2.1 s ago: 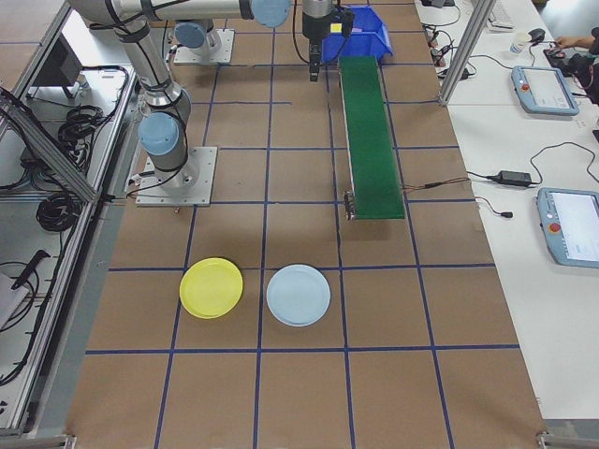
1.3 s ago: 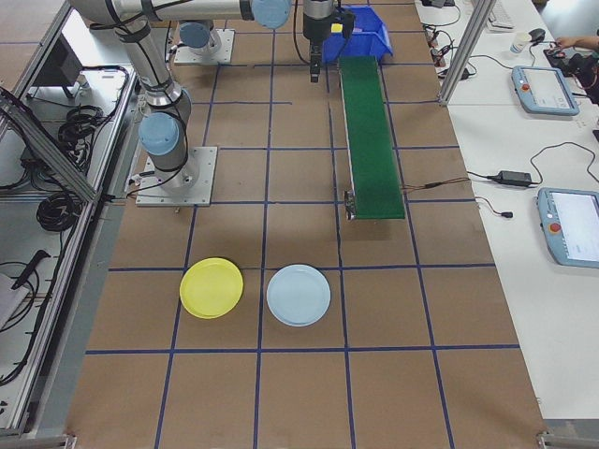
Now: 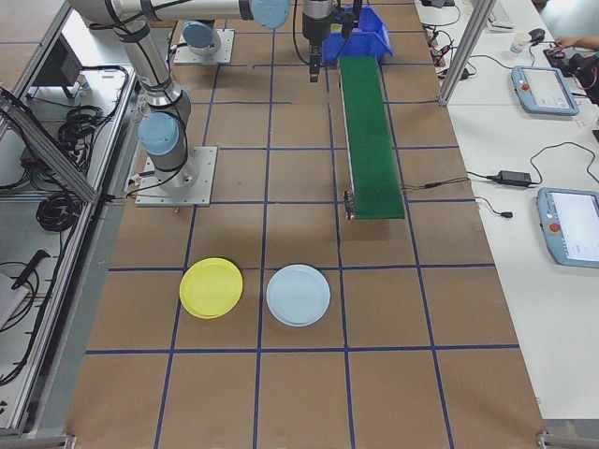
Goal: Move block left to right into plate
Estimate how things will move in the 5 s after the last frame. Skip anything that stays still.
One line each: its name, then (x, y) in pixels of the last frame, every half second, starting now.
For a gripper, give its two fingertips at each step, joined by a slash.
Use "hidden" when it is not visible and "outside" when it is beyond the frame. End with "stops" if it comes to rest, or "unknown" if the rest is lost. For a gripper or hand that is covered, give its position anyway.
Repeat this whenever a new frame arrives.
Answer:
purple block: hidden hidden hidden hidden (359, 29) (358, 32) (358, 35) (361, 41) (363, 49) (363, 63) (364, 68)
right gripper: (356, 28)/(356, 23) (356, 29)/(356, 25) (357, 30)/(357, 25) (357, 29)/(357, 23) (356, 29)/(356, 23) (354, 32)/(354, 25) (352, 35)/(353, 28) (356, 41)/(357, 34) (358, 48)/(359, 40) (358, 52)/(359, 45) outside

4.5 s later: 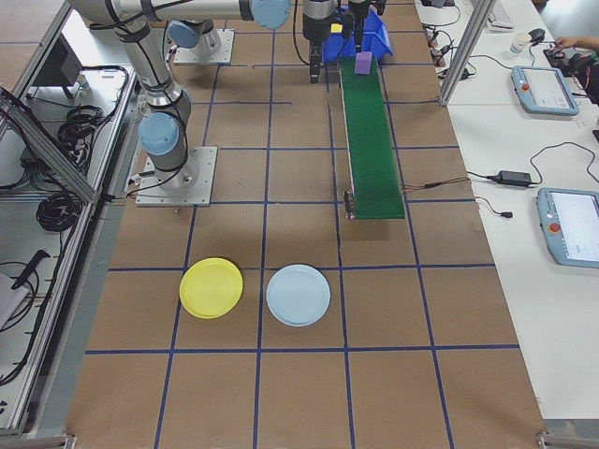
purple block: (363, 63) (364, 68) (364, 73) (365, 77) hidden hidden hidden hidden hidden hidden hidden
yellow block: (338, 30) hidden hidden hidden hidden (338, 30) (338, 30) (338, 30) (339, 28) (346, 19) (349, 28)
left gripper: (314, 82)/(314, 76) (317, 88)/(317, 81) (319, 93)/(320, 86) (324, 102)/(325, 95) (340, 125)/(341, 117) (357, 148)/(357, 139) (365, 156)/(366, 147) (371, 158)/(372, 149) (376, 160)/(376, 152) (377, 165)/(377, 156) (379, 168)/(379, 160)
right gripper: (358, 52)/(359, 45) outside outside outside outside (336, 31)/(336, 24) (338, 30)/(338, 24) (341, 30)/(341, 24) (345, 27)/(345, 21) (350, 18)/(350, 12) (352, 27)/(352, 20)

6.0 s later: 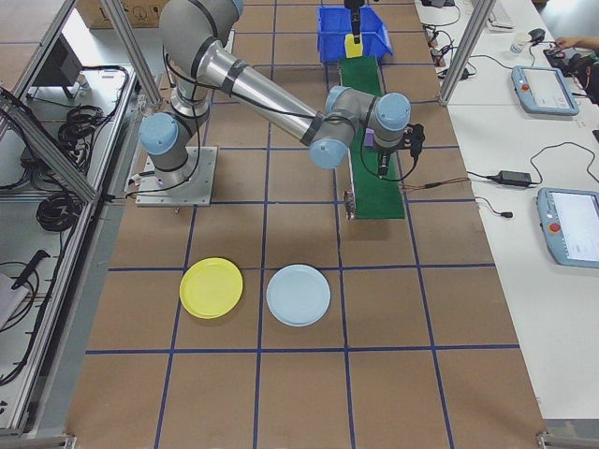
purple block: (373, 136) (374, 142) (375, 148) (375, 153) (376, 159) (379, 169) (380, 180) (370, 197) (359, 215) (335, 243) (310, 271)
yellow block: (353, 46) (355, 54) (357, 61) (357, 65) (357, 69) (358, 77) (360, 84) (360, 90) (361, 96) (362, 102) (363, 108)
left gripper: (383, 175)/(383, 166) (381, 177)/(381, 168) (380, 179)/(381, 169) (382, 179)/(382, 170) (383, 180)/(384, 170) (382, 185)/(384, 174) (378, 193)/(381, 180) (367, 208)/(370, 195) (356, 223)/(358, 210) (333, 252)/(336, 238) (310, 282)/(312, 268)
right gripper: (357, 43)/(357, 37) (357, 48)/(357, 41) (354, 45)/(354, 38) (346, 27)/(346, 21) (337, 9)/(337, 4) outside outside outside outside outside outside

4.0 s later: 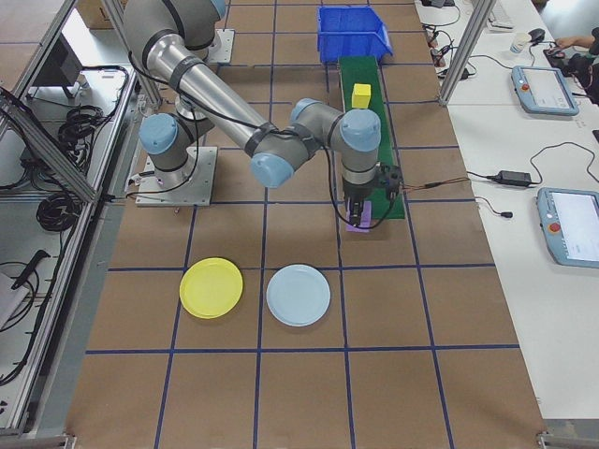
purple block: (358, 216) (333, 245) (308, 274) (295, 288) stops
yellow block: (361, 96) (362, 102) (363, 108) (363, 111) hidden hidden hidden hidden hidden hidden (370, 166)
left gripper: (355, 224)/(358, 211) (332, 255)/(334, 241) (308, 285)/(310, 270) (312, 281)/(314, 267) (344, 241)/(345, 229) (376, 202)/(376, 190) (374, 195)/(374, 184) (373, 189)/(373, 178) (373, 185)/(373, 174) (377, 184)/(377, 173) (380, 182)/(380, 172)

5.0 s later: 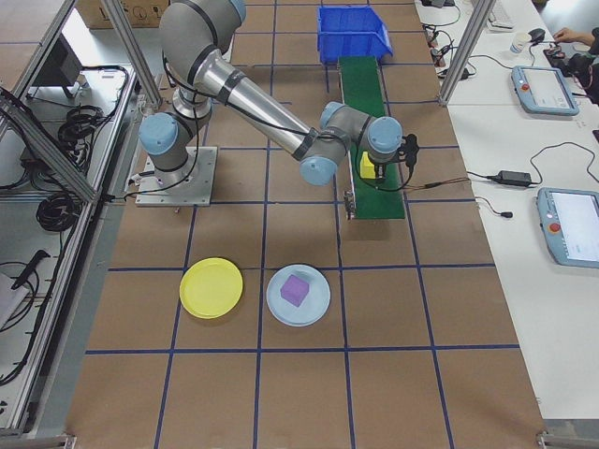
yellow block: (370, 166) (371, 173) (370, 181) (367, 188) (346, 203) (296, 229) (250, 252) (233, 261) (216, 271) (211, 274) (212, 273)
left gripper: (380, 182)/(380, 172) (378, 190)/(378, 178) (376, 196)/(376, 183) (372, 202)/(373, 188) (349, 215)/(352, 201) (294, 240)/(301, 227) (245, 264)/(256, 250) (224, 276)/(239, 260) (203, 288)/(221, 269) (213, 285)/(228, 267) (249, 238)/(257, 224)

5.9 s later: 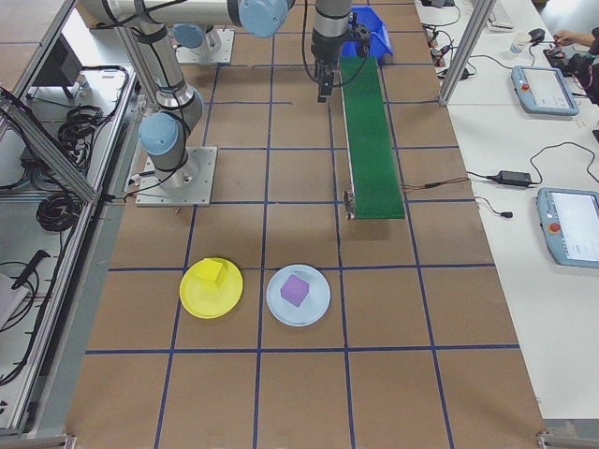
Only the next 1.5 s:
left gripper: (322, 102)/(324, 94) (319, 83)/(320, 76) (317, 70)/(318, 64) (316, 71)/(318, 65)

